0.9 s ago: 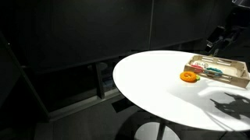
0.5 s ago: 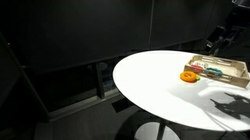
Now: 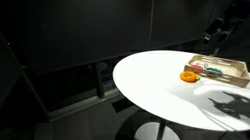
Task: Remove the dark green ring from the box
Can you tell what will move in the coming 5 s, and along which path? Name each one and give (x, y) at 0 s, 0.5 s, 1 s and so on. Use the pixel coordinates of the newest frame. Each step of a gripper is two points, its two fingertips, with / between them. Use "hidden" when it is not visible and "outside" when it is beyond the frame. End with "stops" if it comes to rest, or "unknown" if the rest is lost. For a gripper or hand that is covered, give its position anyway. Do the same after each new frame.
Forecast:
gripper: (217, 44)/(205, 45) (215, 35)/(201, 34) (216, 34)/(201, 34) (221, 43)/(205, 43) (221, 44)/(205, 44) (222, 47)/(207, 48) (224, 57)/(208, 58) (222, 64)/(206, 65) (219, 65)/(203, 66) (215, 67)/(204, 68) (215, 68)/(204, 69)

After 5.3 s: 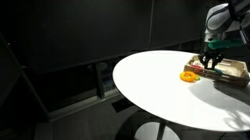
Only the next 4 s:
dark green ring: (212, 70) (213, 69) (211, 63) (204, 59) (199, 61) (197, 71) (198, 78) (199, 80) (200, 80)
gripper: (213, 69)/(206, 70) (210, 69)/(207, 69) (208, 63)/(205, 63) (201, 58)/(199, 58) (194, 60)/(192, 60) (195, 67)/(192, 67) (201, 69)/(190, 69) (208, 64)/(193, 65) (215, 53)/(200, 53)

